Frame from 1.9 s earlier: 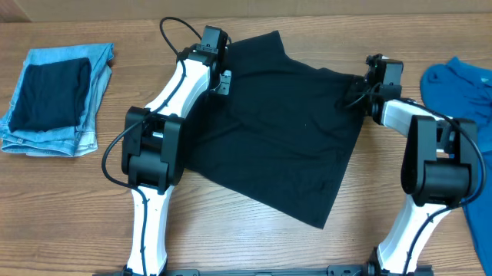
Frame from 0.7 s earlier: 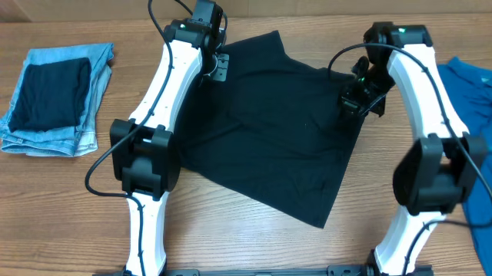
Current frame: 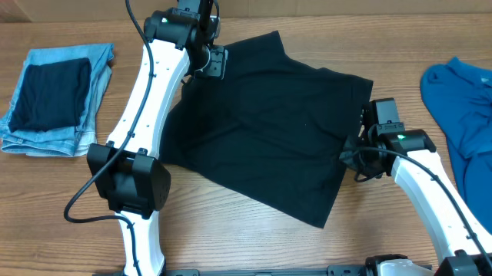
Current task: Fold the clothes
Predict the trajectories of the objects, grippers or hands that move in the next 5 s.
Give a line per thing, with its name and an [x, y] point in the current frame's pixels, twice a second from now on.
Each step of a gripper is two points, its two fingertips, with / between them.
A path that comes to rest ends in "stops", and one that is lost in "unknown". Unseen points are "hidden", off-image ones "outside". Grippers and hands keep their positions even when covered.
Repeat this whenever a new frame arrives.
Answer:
black t-shirt: [271, 129] [271, 129] [273, 129] [279, 131] [284, 131] [289, 130] stops
robot's left gripper: [195, 70]/[219, 72] [195, 71]/[220, 73] [195, 71]/[220, 73] [194, 71]/[219, 72] [194, 69]/[219, 71] [183, 65]/[220, 64] [181, 86]/[214, 80] [185, 85]/[217, 79] [187, 83]/[219, 77] [198, 99]/[223, 92] [197, 99]/[222, 93]
robot's right gripper: [338, 159]/[350, 164] [339, 158]/[350, 163] [331, 158]/[344, 164] [355, 172]/[355, 172] [380, 154]/[380, 154] [377, 138]/[404, 156] [356, 165]/[368, 172] [366, 178]/[375, 183] [367, 177]/[377, 182] [365, 175]/[378, 182] [364, 174]/[378, 182]

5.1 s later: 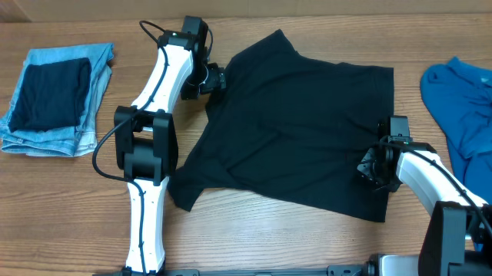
robot's left gripper: [197, 98]/[222, 91] [195, 97]/[220, 91] [204, 98]/[230, 94] [198, 94]/[225, 91] [195, 93]/[222, 93] [208, 98]/[208, 98] [197, 80]/[198, 80] [171, 45]/[196, 59] [163, 74]/[190, 73] [175, 97]/[197, 90] [178, 95]/[196, 89]

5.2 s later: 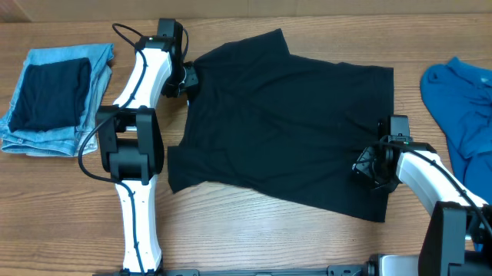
robot's left gripper: [180, 94]/[193, 90] [185, 91]/[185, 91] [145, 85]/[158, 86] [148, 84]/[181, 80] [173, 76]/[213, 74] [188, 73]/[235, 77] [189, 61]/[237, 66] [196, 71]/[240, 78] [196, 68]/[240, 76] [206, 52]/[248, 58] [199, 24]/[237, 28]
robot's right gripper: [358, 170]/[378, 182] [358, 170]/[378, 182] [358, 170]/[378, 182] [354, 167]/[381, 182] [351, 166]/[380, 183] [350, 172]/[383, 191] [353, 169]/[387, 187] [360, 173]/[360, 173] [348, 199]/[348, 199] [361, 127]/[361, 127] [361, 78]/[361, 78]

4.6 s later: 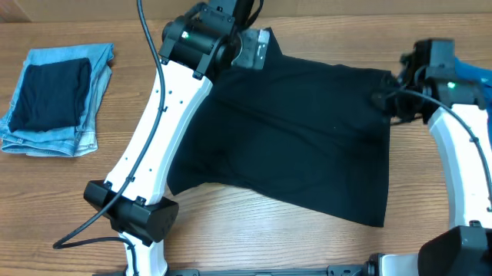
robot's left gripper: [211, 39]/[253, 46] [192, 21]/[228, 25] [210, 26]/[237, 37] [214, 45]/[238, 57] [221, 44]/[228, 48] [192, 39]/[200, 40] [177, 39]/[198, 41] [179, 2]/outside [193, 49]/[227, 48] [191, 50]/[227, 49] [187, 49]/[224, 48]
robot's right gripper: [369, 101]/[369, 101] [360, 75]/[360, 75] [356, 89]/[356, 89] [359, 91]/[359, 91] [359, 91]/[359, 91] [359, 93]/[360, 93] [362, 93]/[362, 93] [373, 77]/[373, 77] [361, 91]/[361, 91] [358, 91]/[358, 91] [370, 75]/[370, 75]

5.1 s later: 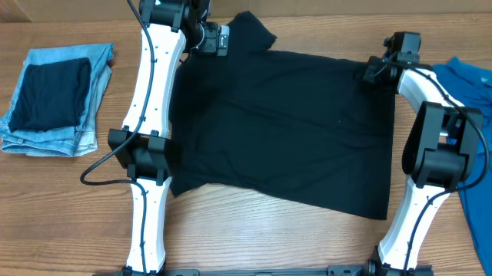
robot's left gripper: [187, 50]/[224, 49] [186, 51]/[223, 50] [186, 52]/[223, 52] [186, 52]/[223, 51] [181, 49]/[219, 49] [162, 46]/[206, 44] [172, 86]/[223, 85] [165, 155]/[206, 147] [176, 180]/[211, 173] [182, 189]/[213, 182] [182, 185]/[213, 179]
robot's right gripper: [371, 74]/[372, 74] [395, 64]/[404, 67] [383, 69]/[408, 75] [394, 68]/[394, 68] [384, 53]/[414, 57] [396, 54]/[432, 68] [394, 100]/[432, 124] [352, 155]/[387, 174] [358, 158]/[373, 166] stops

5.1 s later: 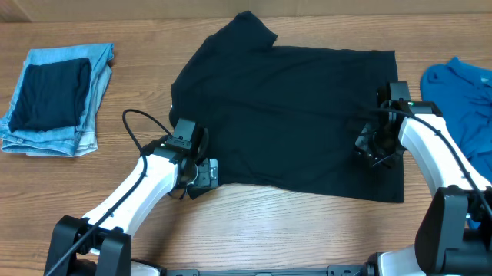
robot's left gripper: [179, 183]/[211, 178] [183, 173]/[210, 169] [190, 165]/[214, 165] [198, 164]/[207, 164] [192, 164]/[212, 163] [182, 171]/[210, 163] [200, 162]/[220, 156] [196, 169]/[219, 165] [186, 169]/[213, 164] [186, 172]/[212, 165] [181, 171]/[208, 165]

